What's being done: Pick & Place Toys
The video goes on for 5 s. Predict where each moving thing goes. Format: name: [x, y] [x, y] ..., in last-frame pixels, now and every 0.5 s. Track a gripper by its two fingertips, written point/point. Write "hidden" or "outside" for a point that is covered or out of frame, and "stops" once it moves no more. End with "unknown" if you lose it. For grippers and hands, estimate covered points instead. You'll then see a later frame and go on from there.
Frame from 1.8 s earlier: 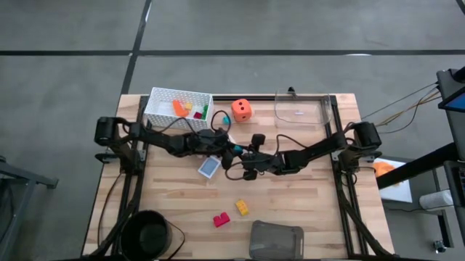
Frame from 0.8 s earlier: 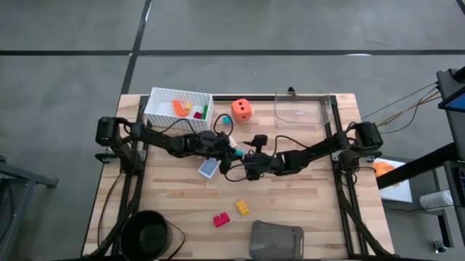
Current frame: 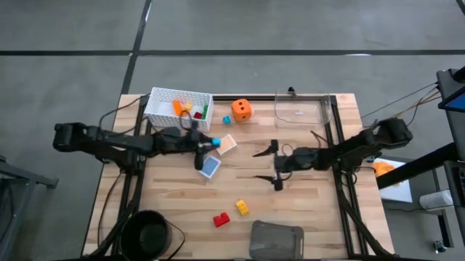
teal toy block: [216, 142] [202, 119] [194, 109] hidden hidden hidden hidden hidden hidden hidden hidden
yellow toy brick: [242, 207] [242, 207] [242, 207] [242, 207] [242, 207] [242, 207] [242, 207] [242, 207] [248, 199] hidden hidden
robot's left gripper: [219, 141]/[219, 145] [203, 116]/[206, 118] [195, 109]/[199, 112] [200, 109]/[206, 116] [213, 132]/[215, 144] [213, 142]/[215, 153] stops
robot's right gripper: [254, 176]/[253, 157] [262, 177]/[260, 159] [257, 180]/[255, 162] [254, 180]/[253, 163] [253, 182]/[251, 165] [244, 193]/[244, 177] [237, 210]/[242, 194] [241, 210]/[246, 194] [245, 197]/[250, 181] [249, 196]/[252, 180] [251, 195]/[252, 188]

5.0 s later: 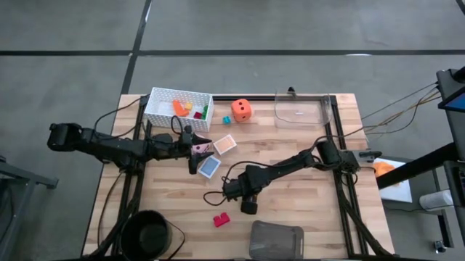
yellow toy brick: hidden hidden [217, 201] [220, 195] [225, 188] [230, 181] stops
robot's left gripper: [212, 142]/[214, 153] [212, 142]/[214, 153] [213, 143]/[214, 155] [214, 155]/[212, 168] [215, 167]/[210, 180] [224, 175]/[220, 188] [229, 176]/[226, 188] [236, 179]/[233, 189] [236, 183]/[235, 187] [236, 182]/[235, 185] [233, 179]/[232, 182]
robot's right gripper: [251, 195]/[252, 188] [243, 197]/[243, 191] [217, 204]/[215, 198] [224, 188]/[224, 182] [227, 186]/[225, 180] [230, 186]/[228, 181] [233, 187]/[231, 182] [233, 187]/[231, 182] [234, 187]/[232, 183] [234, 188]/[232, 183] [236, 190]/[231, 175]

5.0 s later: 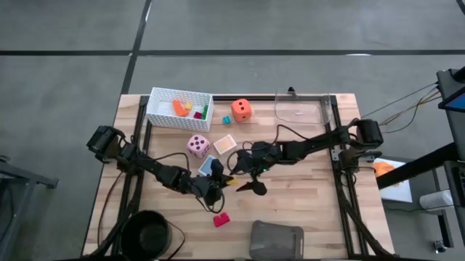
yellow toy brick: [231, 182] [232, 186] [228, 176] [214, 143] [198, 110] [194, 113] [191, 116] stops
robot's left gripper: [233, 179]/[232, 182] [233, 183]/[232, 186] [231, 173]/[230, 177] [213, 138]/[214, 142] [194, 108]/[196, 109] [188, 106]/[195, 110] [197, 107]/[205, 115] [211, 128]/[215, 140] [213, 128]/[217, 142] [215, 135]/[217, 149] [219, 137]/[222, 150]
robot's right gripper: [236, 190]/[231, 175] [246, 181]/[242, 171] [253, 179]/[250, 172] [254, 181]/[252, 175] [254, 180]/[252, 174] [254, 179]/[251, 173] [254, 180]/[251, 173] [253, 179]/[251, 173] [253, 178]/[251, 172] [253, 178]/[250, 172] [251, 175]/[250, 169]

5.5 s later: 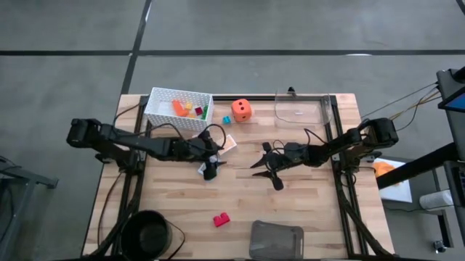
large red toy brick: [222, 220] [222, 220] [222, 220] [222, 220] [222, 220] [224, 216] [229, 215] [232, 215] [232, 215] [232, 215] hidden
robot's left gripper: [224, 149]/[226, 162] [220, 182]/[219, 196] [222, 204]/[222, 218] [221, 209]/[222, 223] [220, 211]/[221, 226] [216, 204]/[217, 214] [216, 208]/[216, 209] [221, 207]/[220, 210] [233, 202]/[224, 214] [237, 206]/[227, 216] [239, 211]/[228, 219]

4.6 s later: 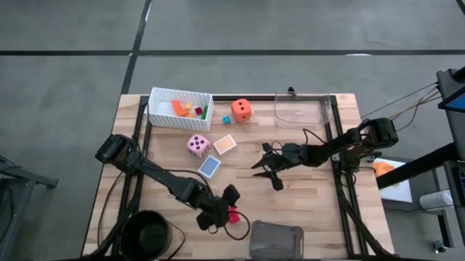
large red toy brick: [232, 215] hidden hidden hidden [240, 215] [237, 200] [223, 158] [209, 117] [196, 105] stops
robot's left gripper: [237, 207]/[226, 217] [240, 211]/[229, 219] [239, 209]/[228, 217] [237, 209]/[231, 214] [238, 209]/[233, 214] [242, 200]/[239, 208] [226, 156]/[227, 164] [207, 110]/[213, 114] [194, 102]/[202, 106] [196, 101]/[207, 107] [213, 115]/[221, 128]

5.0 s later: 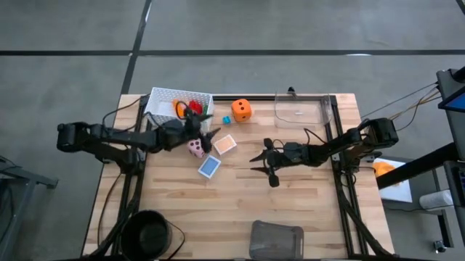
robot's left gripper: [213, 115]/[221, 128] [220, 142]/[224, 158] stops
robot's right gripper: [250, 168]/[249, 162] [242, 158]/[243, 152] [245, 145]/[246, 137] [251, 136]/[253, 121] [253, 122]/[254, 110] [245, 121]/[244, 110] [242, 119]/[241, 108] [242, 116]/[242, 115] [252, 132]/[252, 132] [242, 123]/[242, 121] [244, 119]/[245, 103]

